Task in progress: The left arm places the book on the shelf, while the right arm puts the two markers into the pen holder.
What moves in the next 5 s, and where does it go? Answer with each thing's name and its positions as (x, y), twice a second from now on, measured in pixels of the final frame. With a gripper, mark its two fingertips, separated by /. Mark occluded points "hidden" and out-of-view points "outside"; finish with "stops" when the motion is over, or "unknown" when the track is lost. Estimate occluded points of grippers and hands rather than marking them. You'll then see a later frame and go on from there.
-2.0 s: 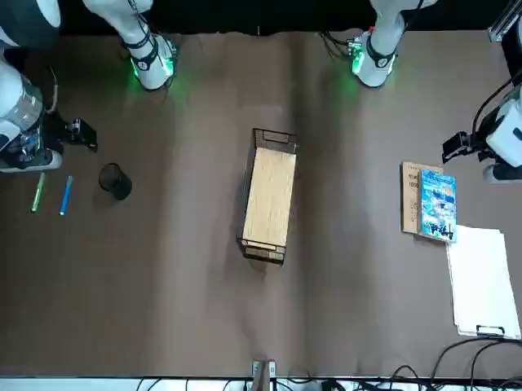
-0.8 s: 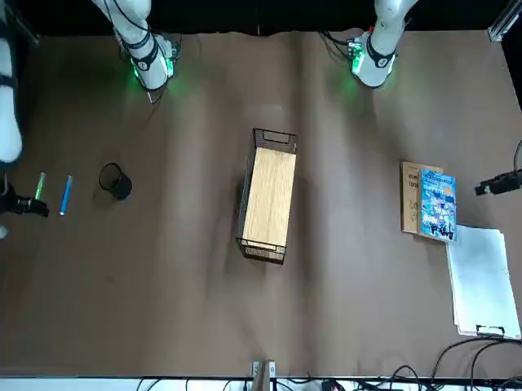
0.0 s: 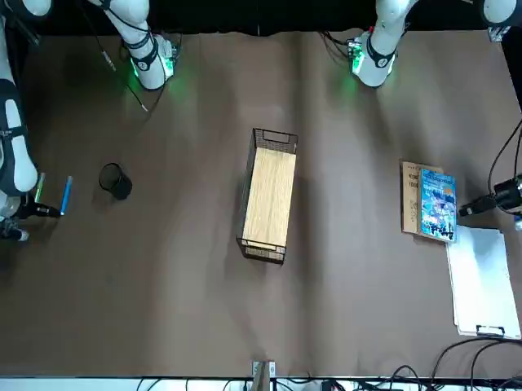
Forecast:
blue book: (437, 205) (437, 205) (437, 205) (440, 205) (447, 204) (457, 199) (423, 186) (360, 187) (309, 197) (297, 198) (284, 199)
blue marker: (66, 195) (66, 195) (66, 195) (68, 192) (75, 183) (85, 177) (95, 182) (99, 187) (102, 188) (106, 187) (111, 185)
left gripper: (60, 213)/(60, 216) (66, 208)/(66, 212) (66, 205)/(65, 209) (68, 201)/(66, 205) (75, 194)/(75, 198) (85, 186)/(84, 191) (91, 186)/(89, 192) (94, 189)/(92, 196) (93, 188)/(91, 196) (80, 185)/(79, 193) (68, 183)/(67, 190)
right gripper: (459, 212)/(461, 214) (452, 214)/(455, 216) (447, 214)/(449, 216) (447, 213)/(449, 216) (455, 212)/(456, 215) (466, 206)/(468, 208) (431, 194)/(432, 197) (368, 196)/(369, 200) (316, 205)/(317, 208) (304, 205)/(305, 208) (292, 205)/(293, 208)

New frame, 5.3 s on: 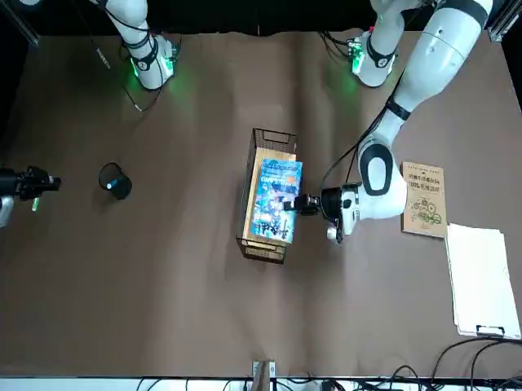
green marker: (38, 192) (38, 192) (38, 192) (38, 192) (38, 192) (38, 192) (38, 192) (38, 192) (41, 191) (54, 191) (71, 181)
left gripper: (60, 181)/(59, 187) (34, 179)/(34, 183) (15, 182)/(15, 185) (14, 188)/(14, 191) (19, 193)/(19, 196) (28, 197)/(28, 200) (38, 201)/(37, 204) (45, 202)/(44, 206) (42, 200)/(41, 204) (56, 203)/(56, 206) (71, 190)/(70, 194)
right gripper: (284, 205)/(285, 208) (283, 204)/(285, 207) (290, 208)/(293, 211) (315, 214)/(317, 217) (363, 208)/(364, 213) (406, 197)/(408, 203) (419, 170)/(421, 176) (427, 152)/(429, 158) stops

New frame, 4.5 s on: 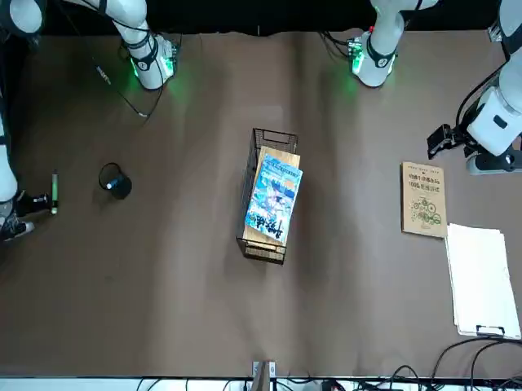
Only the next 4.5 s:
green marker: (55, 191) (72, 181) (86, 180) (99, 178) (107, 181) (112, 184) stops
left gripper: (57, 203)/(57, 206) (72, 190)/(71, 194) (83, 185)/(81, 192) (94, 181)/(91, 191) (92, 179)/(93, 193) (86, 177)/(90, 194) (78, 175)/(81, 188) (82, 164)/(83, 173) (86, 152)/(86, 159) (88, 145)/(87, 150)

